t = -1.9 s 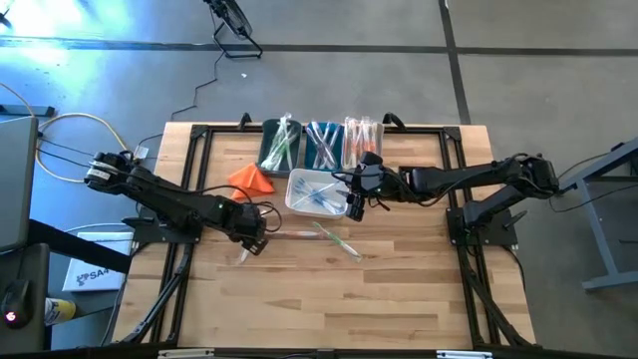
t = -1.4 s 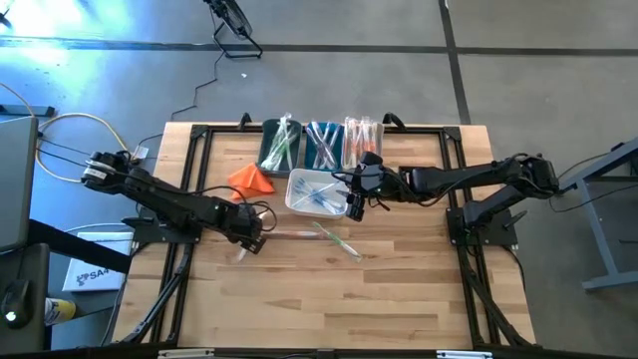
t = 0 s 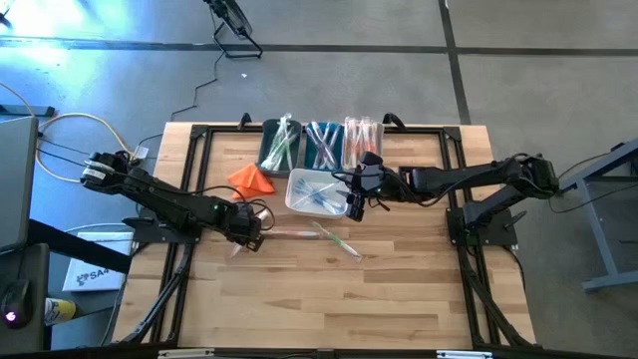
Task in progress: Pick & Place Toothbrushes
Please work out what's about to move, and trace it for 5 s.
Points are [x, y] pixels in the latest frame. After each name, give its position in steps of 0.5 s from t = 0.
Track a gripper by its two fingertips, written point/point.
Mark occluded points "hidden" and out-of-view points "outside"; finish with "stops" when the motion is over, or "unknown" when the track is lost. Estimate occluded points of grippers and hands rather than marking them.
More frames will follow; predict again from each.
wrapped pale orange toothbrush: [249, 233] [249, 233] [249, 233] [249, 233] [249, 233] [249, 233] [249, 233] [247, 229] [244, 223] [253, 208] [279, 179]
robot's left gripper: [244, 239]/[245, 240] [244, 239]/[245, 240] [244, 239]/[245, 240] [243, 240]/[244, 241] [243, 240]/[244, 241] [243, 240]/[244, 241] [243, 240]/[244, 240] [243, 239]/[243, 240] [242, 235]/[243, 236] [249, 220]/[249, 221] [269, 186]/[269, 188]
robot's right gripper: [338, 191]/[341, 179] [338, 191]/[341, 179] [338, 191]/[341, 179] [337, 191]/[341, 179] [335, 189]/[339, 177] [337, 185]/[338, 181] [342, 184]/[342, 180] [366, 175]/[367, 171] [380, 168]/[381, 165] stops

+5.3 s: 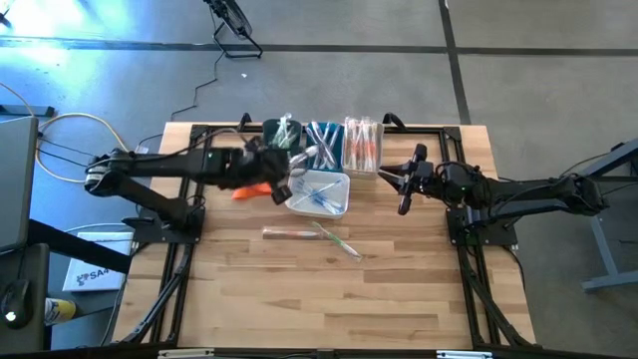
wrapped pale orange toothbrush: [294, 162] [303, 166] [308, 167] [309, 166] [311, 166] [313, 167] [316, 168] [319, 169] stops
robot's left gripper: [287, 164]/[288, 165] [310, 171]/[310, 172] [310, 166]/[310, 167] [310, 166]/[310, 167] [311, 165]/[311, 166] [313, 162]/[313, 163] [315, 169]/[315, 171] [323, 170]/[324, 172] stops
robot's right gripper: [379, 172]/[380, 168] [378, 175]/[379, 172] [379, 172]/[380, 169] [378, 173]/[380, 170] [379, 173]/[380, 170] [379, 173]/[380, 170] [377, 177]/[378, 173] [372, 177]/[374, 173] [364, 174]/[369, 164] [354, 179]/[358, 168] [348, 183]/[351, 172]

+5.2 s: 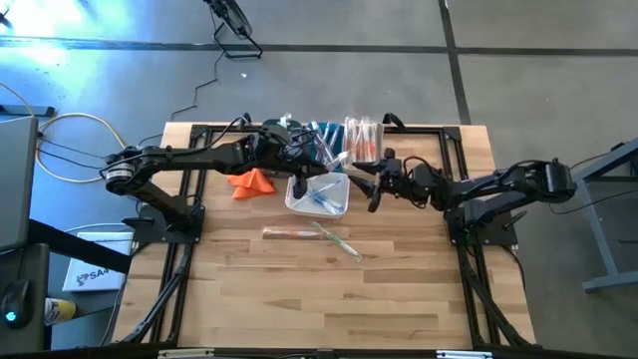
wrapped pale orange toothbrush: [325, 169] [325, 169] [325, 170] [325, 170] [325, 170] [325, 171] [325, 171] [325, 171] [326, 170] [335, 164] [348, 154]
robot's left gripper: [328, 168]/[328, 170] [328, 169]/[329, 170] [328, 169]/[328, 170] [328, 170]/[328, 171] [328, 170]/[328, 171] [328, 170]/[328, 171] [327, 169]/[327, 171] [326, 164]/[327, 173] [324, 164]/[325, 173] [320, 157]/[320, 166] [287, 156]/[289, 165]
robot's right gripper: [349, 177]/[352, 166] [350, 172]/[353, 162] [349, 171]/[352, 161] [327, 178]/[329, 167] [326, 173]/[328, 165] [327, 170]/[327, 169] [327, 170]/[327, 169] [327, 170]/[328, 168] [327, 169]/[328, 168] [331, 168]/[331, 167] [344, 151]/[345, 150]

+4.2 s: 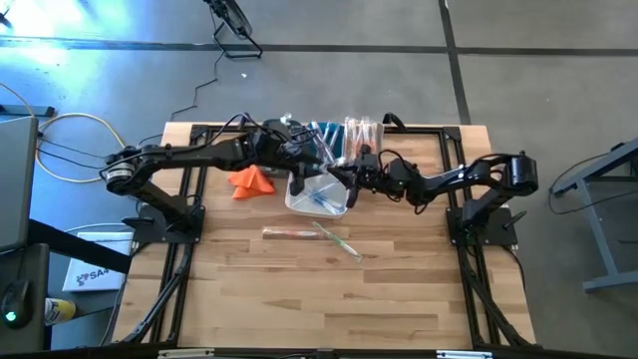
wrapped pale orange toothbrush: [327, 170] [340, 160] [355, 150] [365, 146] stops
robot's left gripper: [322, 161]/[323, 171] [314, 154]/[315, 163] [275, 159]/[276, 168] [260, 164]/[261, 173] [261, 165]/[263, 174] [261, 165]/[263, 174] [261, 165]/[263, 174] [261, 165]/[263, 173] [261, 165]/[263, 173] [260, 170]/[262, 178] [259, 174]/[260, 182]
robot's right gripper: [328, 169]/[328, 168] [335, 165]/[335, 164] [351, 139]/[352, 138] [366, 139]/[367, 139] [361, 150]/[362, 150] [360, 149]/[365, 147] [364, 137]/[369, 134] [357, 151]/[359, 145] [352, 179]/[352, 171] [351, 190]/[353, 182] [345, 198]/[349, 189]

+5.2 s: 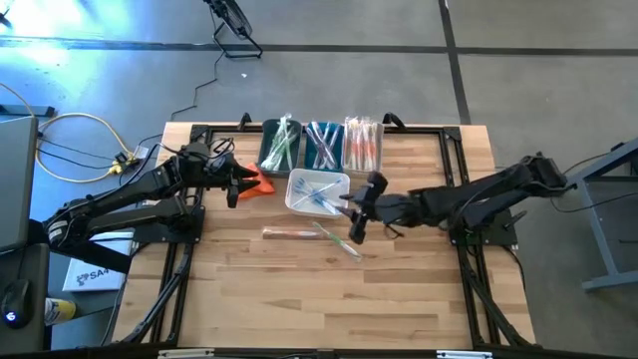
wrapped green toothbrush: [337, 240] [337, 240] [337, 240] [335, 239] [333, 237] [329, 233] [331, 214] [334, 193] [337, 172] [323, 174] [315, 177]
robot's left gripper: [258, 174]/[260, 182] [258, 175]/[260, 183] [258, 175]/[260, 183] [257, 176]/[259, 185] [257, 176]/[259, 185] [257, 176]/[259, 185] [257, 177]/[259, 185] [258, 176]/[260, 184] [262, 158]/[263, 167] [273, 161]/[273, 171] [288, 163]/[286, 173]
robot's right gripper: [337, 206]/[341, 197] [341, 240]/[343, 232] [342, 245]/[345, 238] [343, 246]/[346, 239] [346, 243]/[347, 242] [346, 243]/[347, 241] [348, 215]/[348, 214] [360, 186]/[360, 185] [353, 176]/[353, 175] [332, 178]/[332, 177] [323, 183]/[323, 182]

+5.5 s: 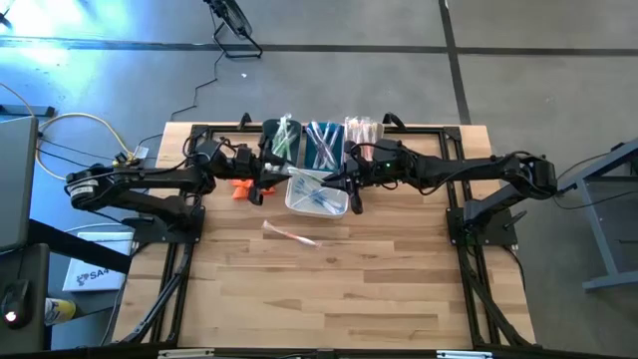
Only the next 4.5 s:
robot's left gripper: [294, 164]/[293, 175] [305, 164]/[303, 176] [306, 168]/[303, 179] [308, 167]/[307, 176] [308, 168]/[307, 177] [308, 168]/[307, 176] [308, 171]/[308, 173] [308, 171]/[308, 172] [308, 172]/[308, 173] [305, 166]/[305, 166]
robot's right gripper: [323, 183]/[323, 182] [324, 183]/[324, 182] [324, 180]/[324, 179] [324, 180]/[324, 179] [324, 179]/[324, 178] [324, 179]/[324, 178] [324, 180]/[324, 179] [324, 181]/[324, 177] [329, 188]/[329, 175] [357, 180]/[358, 167]

